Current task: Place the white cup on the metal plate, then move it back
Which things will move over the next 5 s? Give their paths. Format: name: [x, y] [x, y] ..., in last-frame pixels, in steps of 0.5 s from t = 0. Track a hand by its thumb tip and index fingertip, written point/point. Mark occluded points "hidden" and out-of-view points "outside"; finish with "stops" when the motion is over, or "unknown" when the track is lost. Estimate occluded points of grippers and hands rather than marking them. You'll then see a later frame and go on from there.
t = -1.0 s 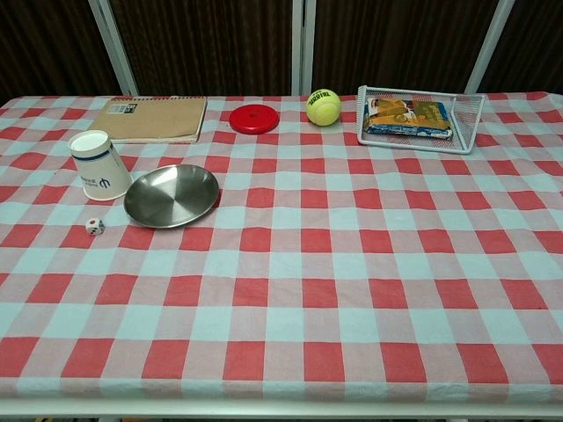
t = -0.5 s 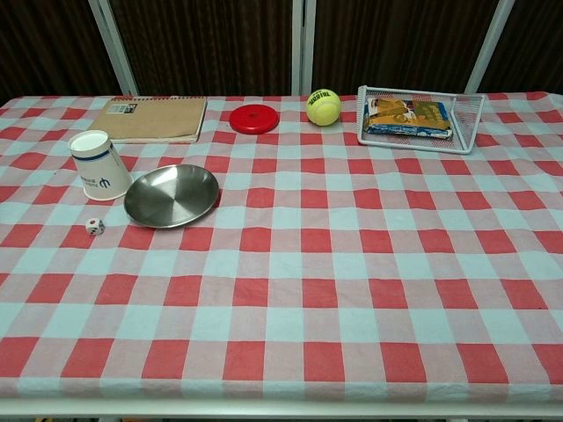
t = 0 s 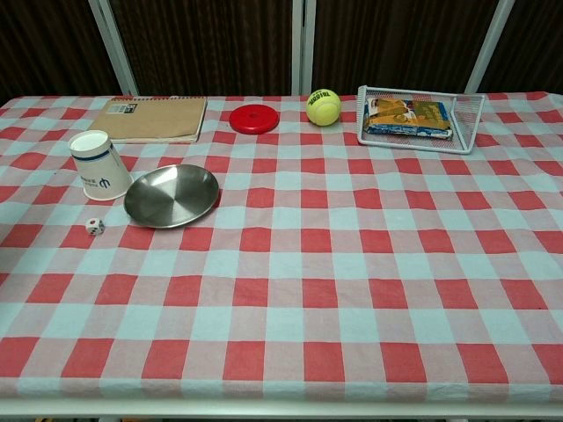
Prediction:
white die: [95, 227] [95, 227] [95, 227] [94, 227] [112, 214] [141, 198] [155, 193] stops
white paper cup: [100, 166] [100, 166] [100, 166] [100, 166] [100, 166] [100, 166] [100, 166] [100, 166] [100, 166] [99, 166] [119, 151]
black robot hand: outside [84, 222]/[99, 193] [91, 229]/[102, 206] [92, 234]/[97, 216] [110, 221]/[112, 206] [138, 205]/[141, 189] [128, 184]/[137, 150] [94, 156]/[100, 115] [96, 159]/[98, 120] [105, 162]/[108, 134] [124, 142]/[130, 123]

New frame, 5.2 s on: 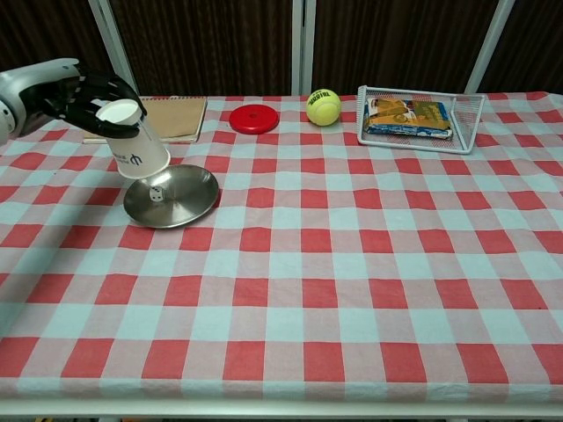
white die: [157, 193] hidden hidden hidden hidden hidden hidden hidden hidden hidden [168, 199]
white paper cup: [134, 141] [162, 171] [172, 181] [166, 177] [163, 177] [157, 174] [162, 176] [164, 180] [159, 181] [155, 175] [132, 155]
black robot hand: [137, 132]/[145, 113] [170, 167]/[177, 145] [181, 177]/[188, 155] [174, 173]/[180, 150] [172, 173]/[177, 151] [166, 168]/[170, 146] [170, 170]/[175, 149] [173, 175]/[179, 155] [170, 176]/[175, 155] [166, 168]/[170, 148] [143, 148]/[146, 127]

